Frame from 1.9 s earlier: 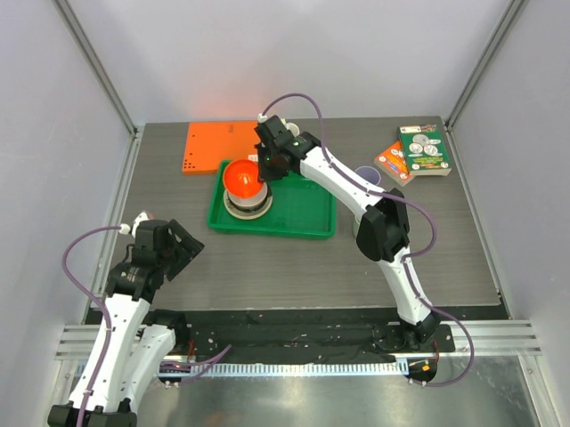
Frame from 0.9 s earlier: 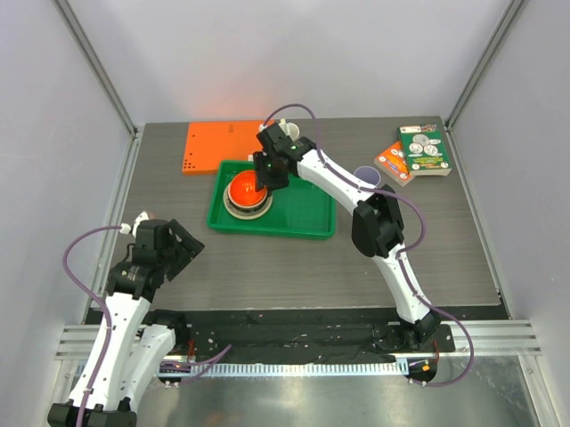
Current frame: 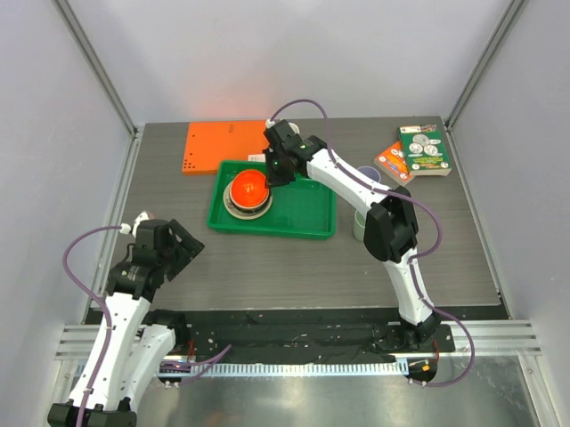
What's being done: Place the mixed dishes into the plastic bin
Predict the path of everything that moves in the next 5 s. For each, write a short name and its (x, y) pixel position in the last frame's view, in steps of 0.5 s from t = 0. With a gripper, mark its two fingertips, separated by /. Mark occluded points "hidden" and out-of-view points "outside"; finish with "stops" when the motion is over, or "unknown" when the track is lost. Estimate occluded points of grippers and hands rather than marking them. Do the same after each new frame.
pale green cup: (367, 222) (367, 222) (367, 222) (367, 222) (367, 222) (367, 222) (367, 222) (362, 222) (315, 192) (298, 181) (311, 176)
robot's right gripper: (267, 186)/(268, 186) (266, 188)/(267, 188) (266, 190)/(267, 190) (266, 190)/(267, 190) (263, 177)/(281, 178) (353, 181)/(372, 187) (376, 214)/(394, 220) (378, 226)/(379, 226) (333, 184)/(333, 184) (311, 183)/(312, 183) (329, 169)/(329, 169)

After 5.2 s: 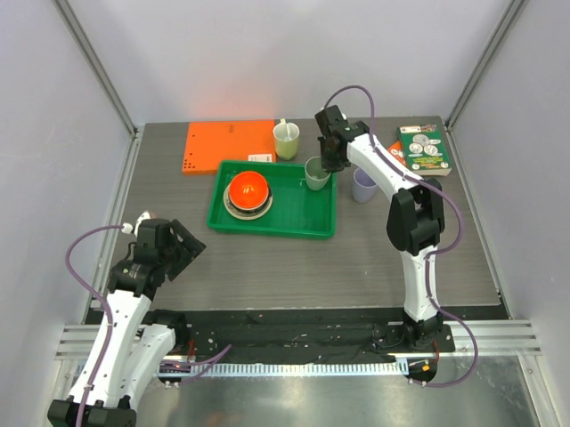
purple cup: (365, 183) (365, 183) (365, 183) (365, 183) (364, 184) (350, 183) (323, 182) (305, 196) (296, 200) stops
robot's left gripper: (185, 263)/(203, 245) (185, 263)/(203, 245) (185, 263)/(203, 245) (185, 263)/(203, 245) (185, 263)/(203, 245) (185, 263)/(203, 245) (185, 262)/(203, 244) (185, 262)/(203, 245) (185, 262)/(203, 245) (183, 262)/(202, 244) (192, 243)/(211, 226)
robot's right gripper: (330, 171)/(330, 171) (321, 175)/(333, 175) (334, 165)/(351, 166) (375, 174)/(392, 179) (376, 183)/(380, 184) (379, 182)/(380, 182) (334, 181)/(335, 181) (317, 190)/(317, 190) (309, 192)/(310, 192) (300, 192)/(311, 191) (306, 183)/(320, 183)

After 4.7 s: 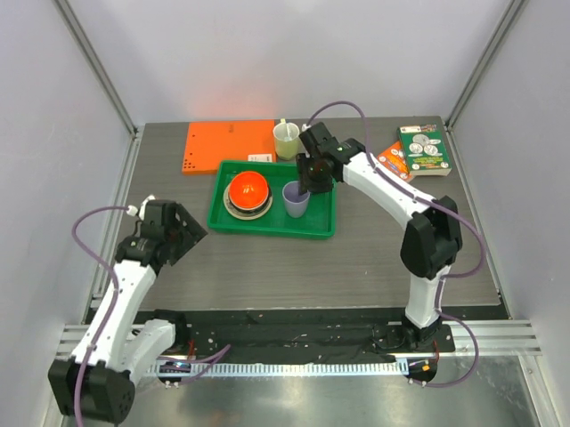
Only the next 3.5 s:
robot's left gripper: (185, 250)/(204, 232) (194, 232)/(214, 217) (201, 231)/(216, 220) (208, 234)/(220, 225) (206, 240)/(222, 227) (190, 209)/(210, 192) (182, 238)/(202, 221) (182, 239)/(202, 221)
robot's right gripper: (300, 193)/(312, 193) (311, 179)/(327, 179) (320, 184)/(336, 184) (323, 185)/(339, 185) (323, 188)/(339, 188) (331, 189)/(347, 190) (360, 182)/(373, 189) (366, 173)/(378, 180)

